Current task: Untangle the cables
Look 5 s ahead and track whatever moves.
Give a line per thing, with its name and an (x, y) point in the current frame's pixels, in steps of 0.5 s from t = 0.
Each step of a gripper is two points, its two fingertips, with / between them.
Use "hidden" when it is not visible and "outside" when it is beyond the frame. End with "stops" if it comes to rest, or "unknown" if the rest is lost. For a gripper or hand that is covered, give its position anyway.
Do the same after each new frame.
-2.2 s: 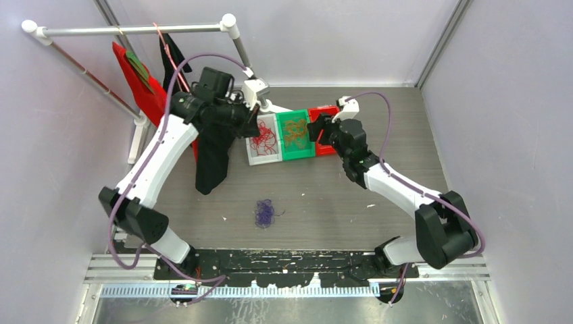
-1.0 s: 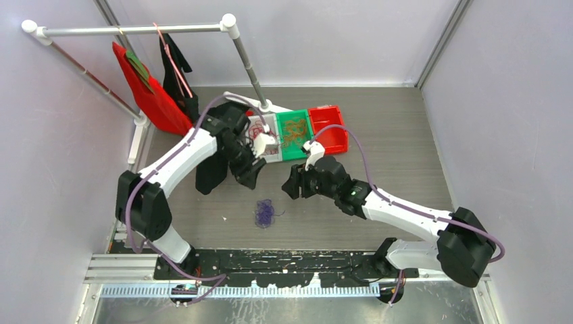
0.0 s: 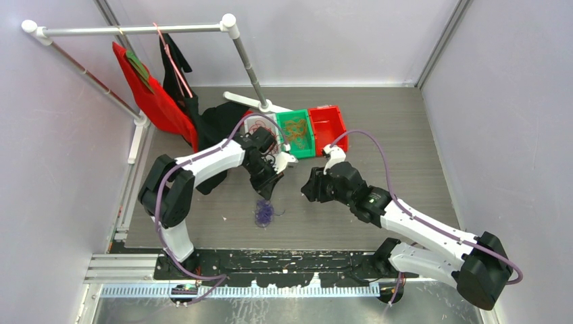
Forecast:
thin purple cable: (265, 214) (265, 214) (265, 208) (271, 184) (276, 185) (278, 184) (269, 193) (267, 210) (266, 231) (266, 242) (266, 242)
thin purple cable: (265, 213) (265, 213) (265, 207) (271, 183) (276, 183) (278, 183) (271, 185) (274, 182) (280, 175) (282, 176) (277, 182)
thin purple cable: (265, 214) (265, 214) (265, 208) (271, 184) (276, 184) (278, 183) (270, 188) (273, 185) (281, 180) (283, 183) (279, 194)
robot's left gripper: (269, 198)/(269, 199) (266, 196)/(270, 205) (265, 192)/(265, 193) (269, 173)/(269, 174) (274, 169)/(275, 170) (278, 174)/(278, 174) (280, 170)/(280, 171) (285, 163)/(286, 163) (275, 138)/(275, 139) (269, 134)/(269, 135) (267, 136)/(267, 137)
robot's right gripper: (302, 189)/(313, 187) (301, 187)/(312, 185) (301, 185)/(311, 183) (288, 176)/(301, 172) (277, 175)/(290, 168) (275, 171)/(289, 164) (271, 170)/(283, 163) (265, 167)/(278, 162) (282, 174)/(295, 172) (291, 172)/(306, 168) (272, 173)/(286, 160)

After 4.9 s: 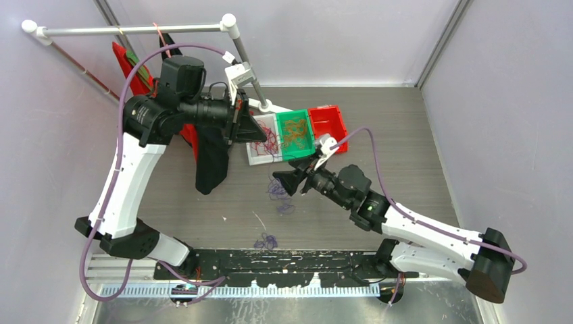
thin purple cable: (266, 242) (266, 242) (266, 242) (266, 242) (266, 242) (266, 242) (266, 242) (266, 242) (266, 242) (280, 219) (299, 188)
thin purple cable: (278, 183) (264, 173) (265, 178) (268, 167) (259, 146) (245, 123) (219, 104) (232, 123) (249, 143) (252, 153) (255, 162)
thin purple cable: (281, 196) (263, 178) (260, 191) (267, 182) (264, 168) (256, 155) (238, 142) (249, 173) (267, 187) (267, 189) (267, 191)
robot's left gripper: (267, 136)/(267, 137) (266, 135)/(266, 135) (266, 134)/(266, 134) (263, 118)/(264, 119) (259, 87)/(259, 88) (207, 5)/(208, 5) outside (195, 15)/(196, 16) (220, 61)/(221, 62) (218, 77)/(219, 78) (218, 82)/(219, 83)
robot's right gripper: (274, 172)/(288, 161) (272, 169)/(283, 159) (258, 160)/(268, 150) (261, 174)/(269, 169) (270, 185)/(279, 183) (275, 201)/(285, 199) (282, 204)/(292, 204) (269, 195)/(282, 189) (266, 248)/(278, 237) (270, 240)/(272, 239) (285, 209)/(285, 209)

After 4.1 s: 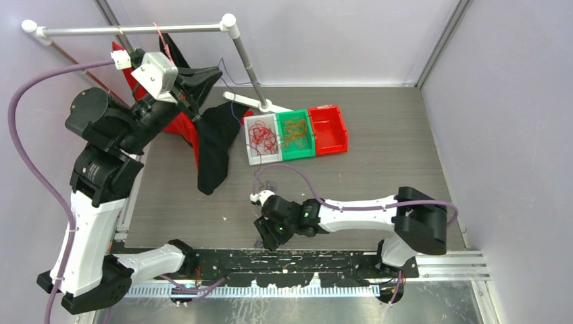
thin purple cable: (266, 242) (285, 211) (305, 180) (323, 150) (330, 133) (330, 138) stops
thin purple cable: (251, 147) (253, 156) (256, 165) (258, 173) (259, 174) (260, 174) (262, 176) (261, 178) (260, 181) (268, 183) (257, 185)
thin purple cable: (267, 187) (267, 190) (267, 192) (267, 194) (267, 194) (267, 194) (267, 194) (263, 193) (259, 190) (269, 192) (256, 192)
robot's left gripper: (220, 68)/(221, 69) (217, 77)/(217, 78) (220, 88)/(221, 89) (230, 111)/(230, 112) (232, 117)/(233, 118) (237, 114)/(238, 115) (244, 105)/(244, 106) (244, 114)/(255, 133) (244, 158)/(256, 177) (257, 160)/(265, 171) (267, 168)/(267, 168)
robot's right gripper: (266, 246)/(276, 237) (274, 234)/(274, 234) (292, 198)/(292, 198) (321, 144)/(321, 144) (329, 122)/(331, 123) (303, 125)/(318, 121) (258, 177)/(267, 163) (258, 151)/(258, 151) (263, 137)/(263, 137) (261, 139)/(261, 139) (259, 141)/(261, 139)

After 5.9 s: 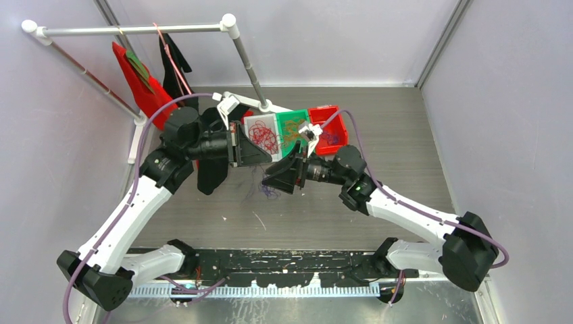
thin purple cable: (266, 186) (261, 188) (261, 186) (259, 187) (257, 183) (249, 159) (239, 127) (235, 111) (243, 126) (251, 141) (279, 132)
thin purple cable: (269, 190) (260, 192) (260, 190) (258, 193) (256, 194) (262, 206) (270, 223) (277, 232) stops
robot's left gripper: (271, 157)/(272, 157) (271, 157)/(272, 157) (271, 150)/(271, 151) (266, 140)/(266, 141) (264, 132)/(265, 133) (261, 112)/(262, 112) (256, 80)/(256, 80) (256, 63)/(256, 64) (268, 112)/(269, 113) (269, 120)/(269, 121) (263, 120)/(265, 122)
robot's right gripper: (263, 180)/(266, 170) (257, 173)/(261, 165) (244, 177)/(245, 172) (243, 180)/(244, 174) (243, 181)/(243, 178) (245, 195)/(246, 194) (256, 215)/(259, 212) (261, 212)/(271, 201) (262, 166)/(282, 146) (248, 144)/(269, 126) (268, 115)/(268, 115)

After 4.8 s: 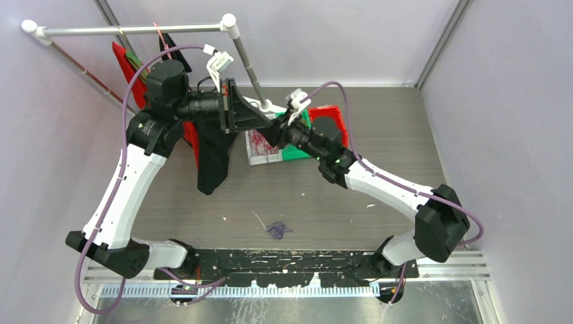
thin purple cable: (261, 143) (301, 118) (320, 111) (325, 118) (327, 128) (329, 133) stops
thin purple cable: (278, 230) (278, 230) (278, 230) (278, 230) (278, 230) (278, 230) (278, 230) (278, 230) (278, 230) (278, 230) (270, 214)
robot's left gripper: (270, 121)/(270, 121) (251, 130)/(263, 142) (236, 155)/(250, 172) (231, 161)/(243, 181) (232, 160)/(243, 179) (232, 159)/(242, 177) (233, 159)/(242, 175) (232, 159)/(244, 181) (227, 159)/(240, 180) (226, 159)/(239, 180) (229, 175)/(240, 194)
robot's right gripper: (257, 126)/(262, 123) (294, 107)/(294, 107) (328, 104)/(328, 104) (348, 114)/(348, 114) (344, 120)/(345, 120) (336, 115)/(345, 114) (330, 126)/(334, 126) (322, 127)/(338, 127) (293, 187)/(317, 182) (276, 226)/(290, 221) (273, 212)/(273, 212)

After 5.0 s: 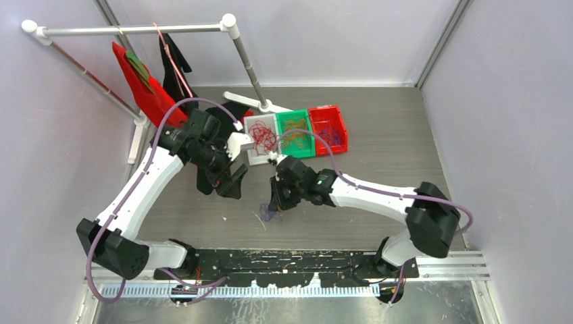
thin purple cable: (269, 212) (268, 203) (267, 194) (266, 187) (268, 183) (271, 173) (270, 167) (269, 166) (272, 165) (276, 164) (298, 122)
robot's left gripper: (230, 177)/(240, 196) (238, 164)/(246, 184) (252, 174)/(257, 197) (259, 172)/(264, 182) (261, 169)/(262, 170) (256, 153)/(257, 153) (252, 139)/(252, 140) (258, 145)/(259, 146) (260, 146)/(261, 147) (259, 132)/(259, 133) (267, 138)/(268, 139)
robot's right gripper: (271, 208)/(272, 208) (272, 186)/(272, 186) (268, 181)/(268, 181) (266, 181)/(266, 181) (269, 180)/(269, 180) (281, 180)/(283, 180) (294, 190)/(307, 187) (260, 166)/(272, 150) (247, 155)/(253, 146) (261, 180)/(266, 175) (282, 141)/(284, 140)

